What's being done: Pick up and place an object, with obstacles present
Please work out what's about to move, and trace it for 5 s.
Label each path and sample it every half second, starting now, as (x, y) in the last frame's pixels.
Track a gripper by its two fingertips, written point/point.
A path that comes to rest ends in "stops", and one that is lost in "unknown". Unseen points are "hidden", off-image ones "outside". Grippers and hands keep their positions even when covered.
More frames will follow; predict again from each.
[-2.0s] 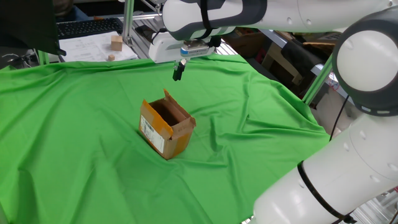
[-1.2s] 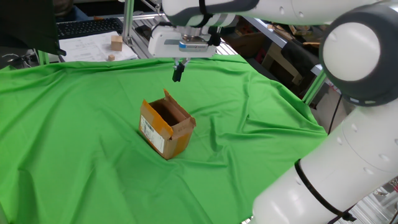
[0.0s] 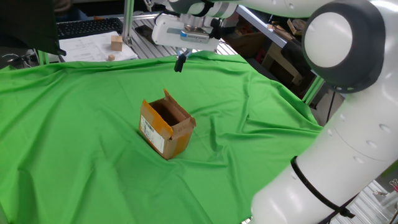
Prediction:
gripper: (177, 71)/(177, 71) (178, 69)/(178, 69) (178, 69)/(178, 69) (177, 68)/(177, 68) (177, 68)/(177, 68) (178, 73)/(178, 73) (183, 83)/(183, 83) (183, 90)/(183, 90) (182, 93)/(182, 93) stops

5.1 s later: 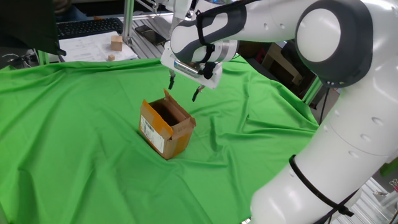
gripper: (182, 93)/(182, 93) (192, 104)/(171, 93) (194, 107)/(174, 97) (195, 109)/(176, 98) (195, 109)/(176, 98) (195, 109)/(175, 98) (192, 112)/(173, 101) (190, 116)/(171, 104) (189, 122)/(170, 111) (191, 126)/(172, 116) (191, 130)/(172, 119)

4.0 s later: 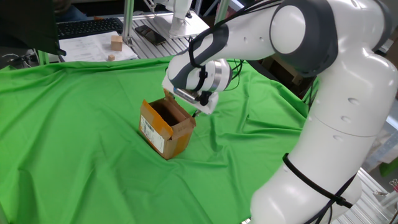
gripper: (189, 122)/(170, 111) (190, 125)/(171, 114) (191, 129)/(172, 119) (190, 131)/(172, 120) (190, 131)/(172, 120) (190, 131)/(172, 120) (190, 131)/(172, 120) (184, 127)/(179, 124) (188, 122)/(182, 119) (189, 116)/(183, 113) (187, 106)/(181, 104)

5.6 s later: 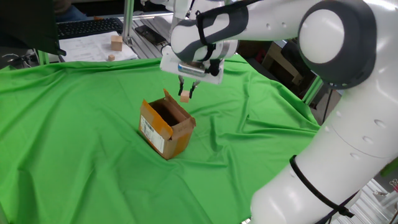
small wooden cube: (185, 96) (185, 95) (185, 94) (185, 93) (185, 93) (183, 92) (177, 92) (170, 93) (163, 98) (154, 104) (148, 110)
gripper: (188, 98)/(181, 96) (188, 95)/(181, 94) (188, 93)/(181, 93) (187, 93)/(181, 92) (187, 92)/(181, 92) (186, 91)/(179, 92) (180, 91)/(173, 91) (173, 92)/(166, 92) (167, 96)/(159, 96) (158, 103)/(150, 102) (153, 108)/(145, 106)

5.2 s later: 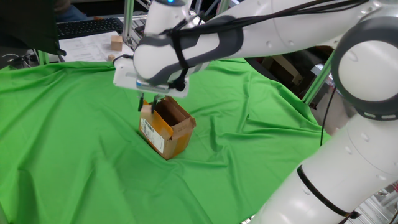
small wooden cube: (146, 112) (142, 116) (140, 120) (139, 124) (137, 126) (137, 126) (137, 127) (134, 131) (130, 135) (124, 138) (122, 140)
gripper: (151, 109)/(143, 108) (146, 116)/(138, 114) (142, 122)/(135, 120) (141, 125)/(134, 122) (142, 125)/(135, 122) (142, 126)/(134, 123) (141, 127)/(134, 125) (138, 131)/(131, 129) (133, 135)/(125, 132) (128, 138)/(121, 135) (126, 139)/(120, 136)

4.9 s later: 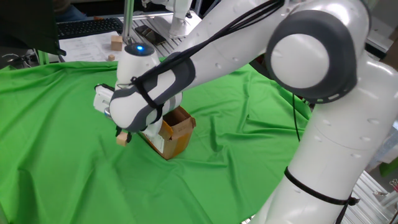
gripper: (126, 139)/(120, 136) (127, 142)/(120, 139) (126, 143)/(120, 140) (126, 143)/(120, 140) (126, 143)/(120, 140) (135, 146)/(112, 135) (137, 143)/(114, 133) (140, 136)/(115, 127) (147, 127)/(120, 123) (153, 119)/(126, 118) (160, 111)/(133, 112)

